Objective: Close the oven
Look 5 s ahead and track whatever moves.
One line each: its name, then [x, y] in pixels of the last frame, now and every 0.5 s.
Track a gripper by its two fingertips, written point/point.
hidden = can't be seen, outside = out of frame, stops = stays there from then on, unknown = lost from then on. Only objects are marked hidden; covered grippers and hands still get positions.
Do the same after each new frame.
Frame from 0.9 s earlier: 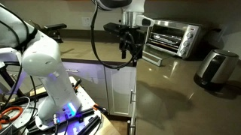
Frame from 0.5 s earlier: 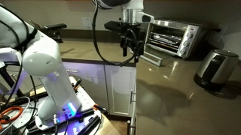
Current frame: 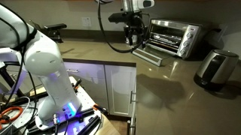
black two-finger gripper: [131, 45]/[143, 48] [137, 41]/[147, 42] [138, 42]/[146, 42] [138, 43]/[146, 43] [139, 45]/[145, 44] [138, 47]/[145, 46] [138, 51]/[145, 49] [139, 53]/[146, 51] [141, 54]/[146, 52] [142, 55]/[146, 52] [143, 53]/[146, 50]

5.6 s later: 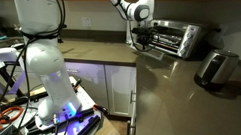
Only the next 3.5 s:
glass toaster oven door: [154, 51] [156, 47] [157, 44] [158, 42] [159, 40] [161, 38] [163, 36] [165, 36]
black two-finger gripper: [144, 50]/[146, 48] [151, 45]/[153, 43] [157, 40]/[159, 38] [160, 37]/[161, 35] [163, 34]/[164, 32] [168, 30]/[169, 29] [173, 23]/[175, 22] [163, 14]/[164, 12]

